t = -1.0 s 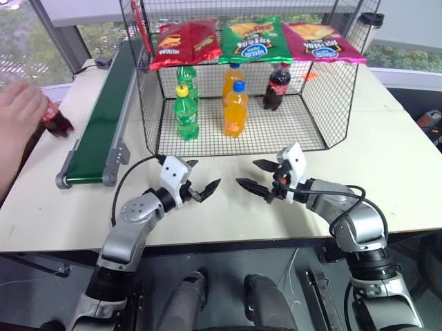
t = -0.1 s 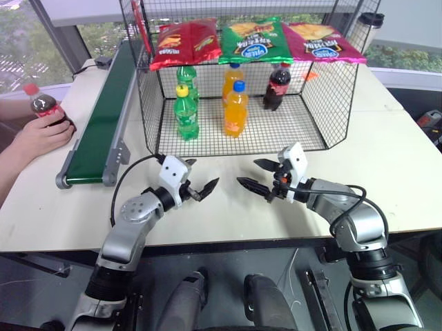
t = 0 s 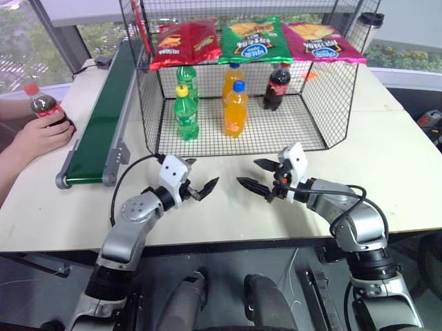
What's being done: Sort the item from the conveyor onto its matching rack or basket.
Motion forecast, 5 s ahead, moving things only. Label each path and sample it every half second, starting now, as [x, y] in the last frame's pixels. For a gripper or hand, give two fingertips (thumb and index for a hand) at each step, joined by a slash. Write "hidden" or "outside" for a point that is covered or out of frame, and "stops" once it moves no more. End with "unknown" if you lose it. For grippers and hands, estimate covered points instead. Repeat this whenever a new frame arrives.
cola bottle with red cap: [50, 112] [77, 82] [103, 51] [114, 51] [108, 66] [100, 86] [89, 110] [78, 135] [90, 137] [168, 122] [225, 151]
left gripper: [197, 159]/[220, 177] [177, 150]/[203, 163] [157, 140]/[187, 150] [133, 141]/[167, 146] [84, 146]/[121, 145] [52, 154]/[91, 147] [55, 153]/[94, 148] [70, 149]/[105, 148] [84, 148]/[117, 147] [153, 136]/[186, 144] [215, 156]/[237, 175]
right gripper: [236, 178]/[253, 161] [232, 174]/[248, 155] [228, 170]/[243, 149] [221, 172]/[233, 147] [215, 173]/[228, 147] [216, 169]/[231, 145] [217, 169]/[232, 145] [218, 168]/[233, 144] [218, 165]/[234, 141] [216, 148]/[233, 123] [215, 140]/[234, 117]
hand on the left: [64, 114]/[70, 123] [80, 82]/[93, 86] [96, 51]/[116, 49] [64, 41]/[81, 48] outside outside outside outside outside outside outside

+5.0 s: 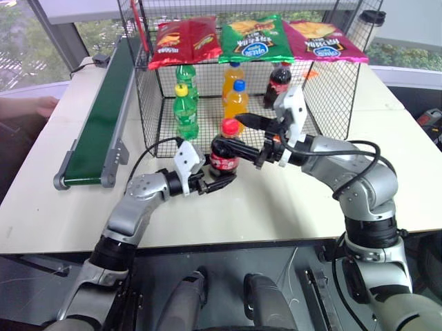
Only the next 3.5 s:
cola bottle with red cap: [225, 151] [233, 152] [235, 156] [265, 128] [276, 120] [284, 114] stops
left gripper: [215, 156]/[237, 175] [222, 155]/[244, 176] [227, 146]/[249, 176] [208, 150]/[229, 172] [205, 142]/[229, 162] [203, 137]/[229, 156] [199, 145]/[224, 163] [194, 157]/[218, 174]
right gripper: [215, 140]/[234, 117] [220, 134]/[232, 121] [221, 137]/[233, 125] [257, 104]/[269, 97] [269, 92]/[282, 88] [276, 84]/[292, 81] [266, 121]/[284, 114] [250, 173]/[268, 159]

